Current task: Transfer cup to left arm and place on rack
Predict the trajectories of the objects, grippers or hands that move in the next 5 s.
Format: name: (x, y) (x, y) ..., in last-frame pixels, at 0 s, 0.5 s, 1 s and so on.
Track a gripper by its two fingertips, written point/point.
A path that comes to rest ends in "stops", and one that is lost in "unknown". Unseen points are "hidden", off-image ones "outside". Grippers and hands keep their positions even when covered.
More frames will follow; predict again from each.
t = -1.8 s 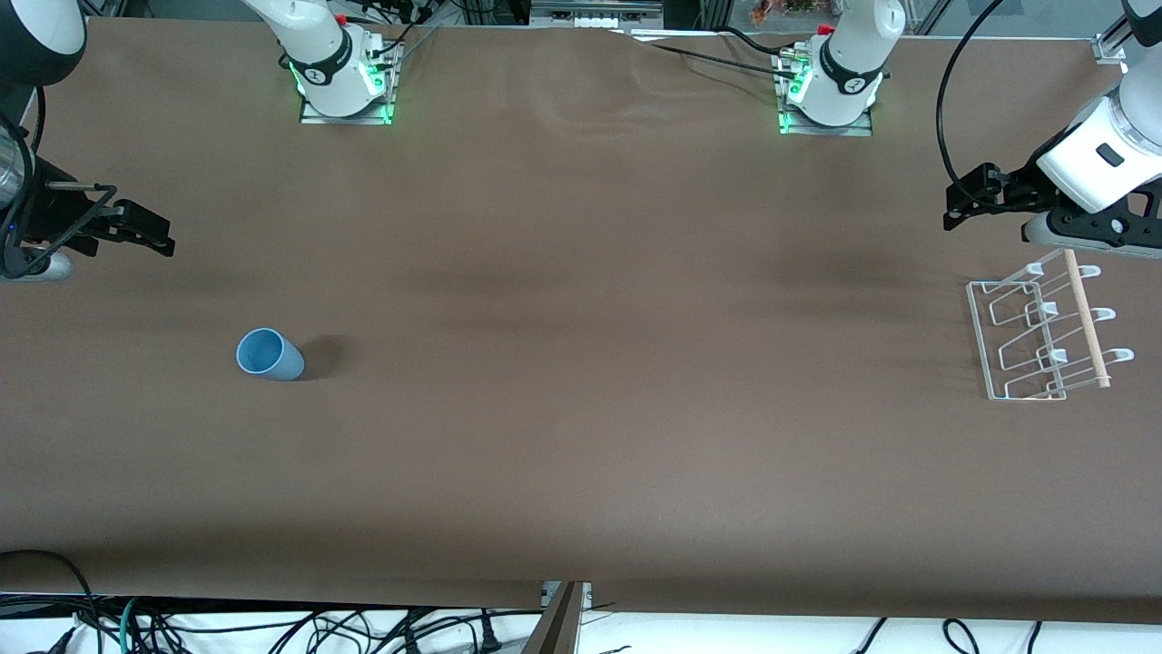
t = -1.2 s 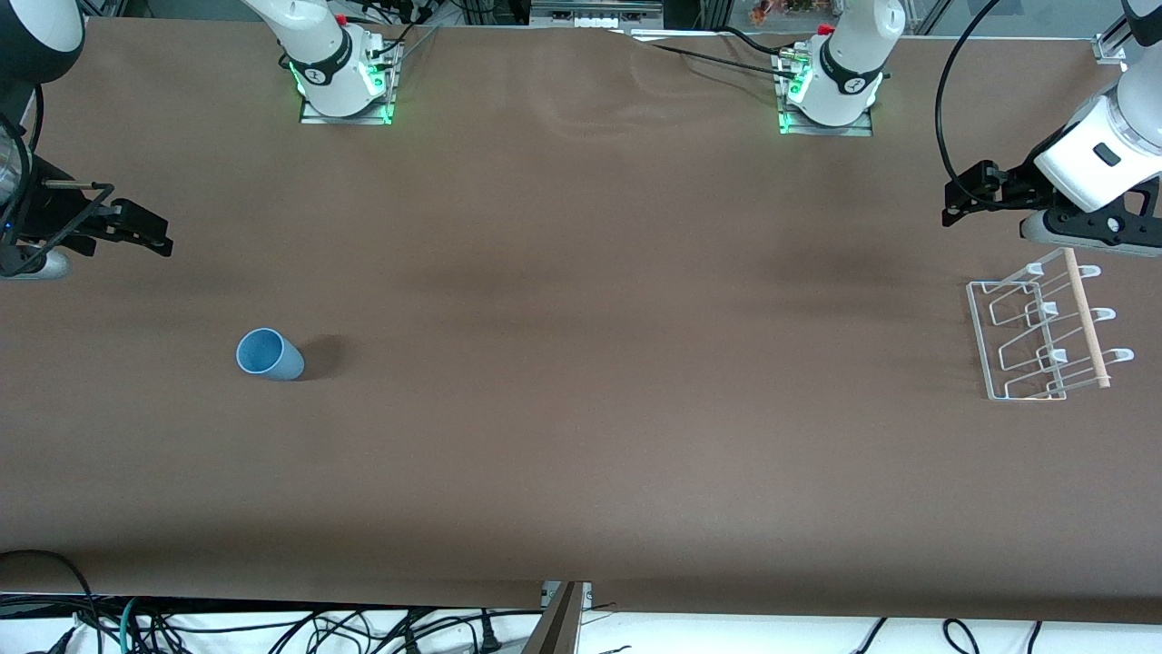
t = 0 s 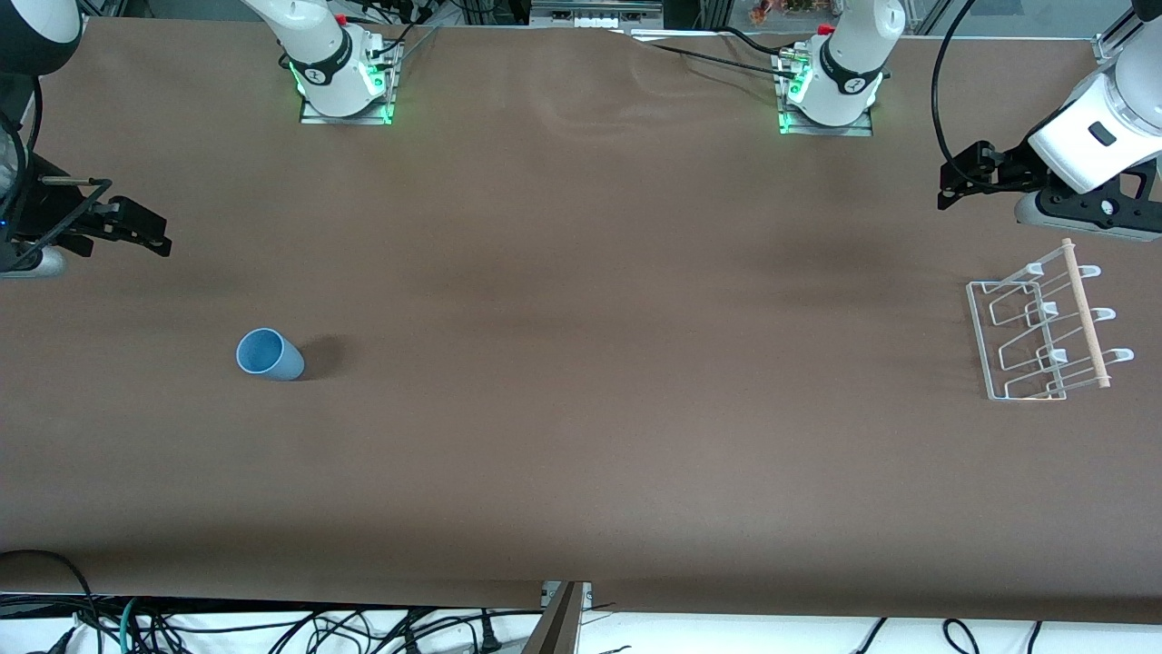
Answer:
blue plastic cup: (271, 354) (271, 354) (271, 354) (271, 354) (271, 354) (272, 359) (273, 364) (298, 363) (400, 348) (541, 307) (646, 256)
robot's left gripper: (942, 203)/(1014, 215) (940, 201)/(1012, 213) (940, 200)/(1012, 212) (941, 200)/(1013, 212) (941, 200)/(1013, 212) (941, 200)/(1013, 212) (941, 200)/(1012, 212) (944, 201)/(1016, 212) (941, 199)/(1012, 211) (868, 208)/(923, 228) (812, 201)/(838, 254)
robot's right gripper: (93, 249)/(165, 249) (99, 250)/(170, 249) (138, 258)/(203, 258) (170, 321)/(226, 319) (189, 347)/(240, 344) (204, 359)/(255, 356) (235, 366)/(256, 365) (268, 363)/(270, 363) (366, 348)/(368, 349) (523, 290)/(526, 292) (638, 230)/(640, 233)

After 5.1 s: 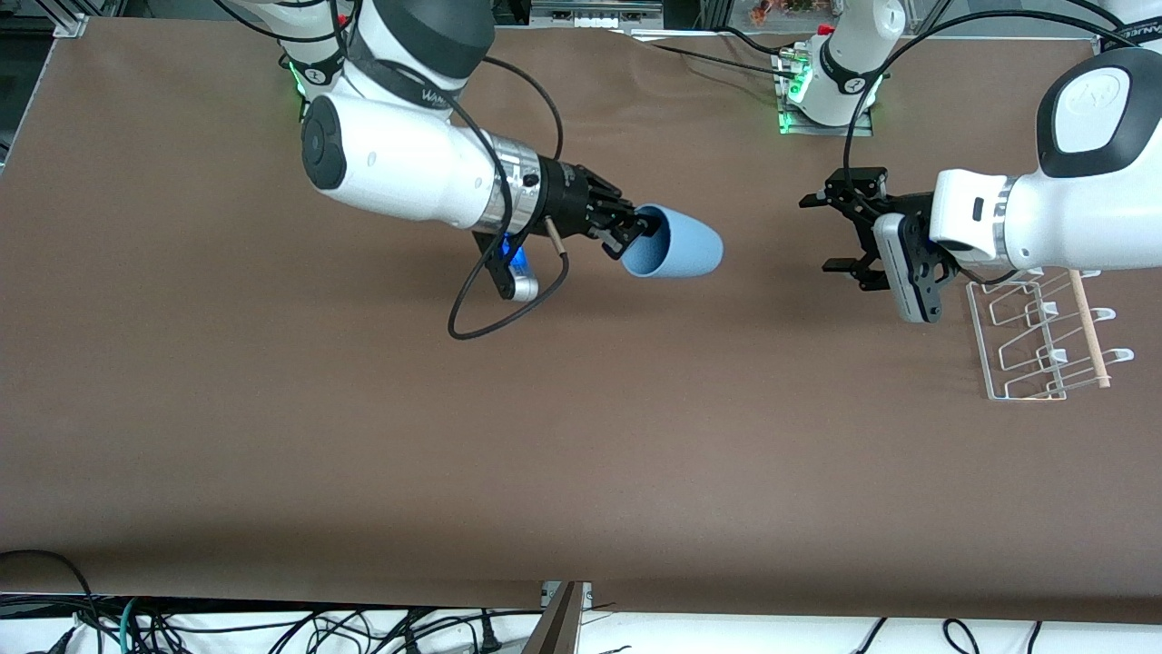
blue plastic cup: (672, 243) (692, 227) (688, 234) (689, 237) (699, 233) (753, 242) (868, 269) (952, 270) (1036, 272) (1079, 262) (1066, 248)
robot's left gripper: (803, 202)/(824, 261) (729, 188)/(740, 260) (701, 202)/(712, 275) (677, 218)/(684, 275) (677, 219)/(684, 275) (741, 210)/(745, 265) (882, 245)/(894, 294) (1001, 257)/(1019, 303) (1054, 261)/(1074, 305) (1082, 242)/(1105, 278) (1068, 236)/(1088, 270)
robot's right gripper: (655, 223)/(657, 225) (673, 208)/(675, 211) (674, 212)/(675, 214) (672, 218)/(674, 221) (663, 216)/(675, 235) (532, 232)/(554, 291) (322, 255)/(328, 316) (215, 270)/(221, 322) (230, 245)/(273, 274) (246, 245)/(298, 270) (161, 236)/(223, 251)

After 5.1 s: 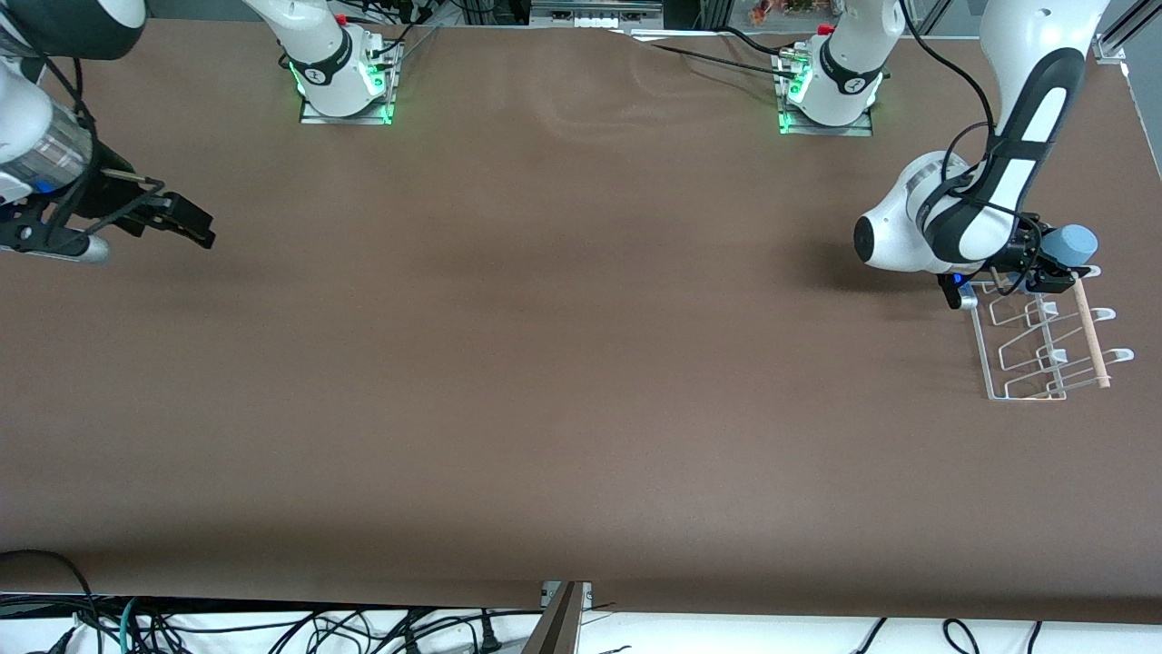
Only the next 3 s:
blue plastic cup: (1066, 249) (1000, 291) (1000, 291) hidden hidden (1000, 291) (1000, 291)
robot's left gripper: (1068, 237)/(1088, 271) (1058, 233)/(1081, 275) (1038, 234)/(1080, 270) (957, 243)/(1016, 263) (939, 256)/(1001, 275) (951, 258)/(1016, 276) (935, 253)/(1007, 257)
robot's right gripper: (144, 231)/(208, 242) (130, 227)/(197, 231) (125, 222)/(194, 224) stops

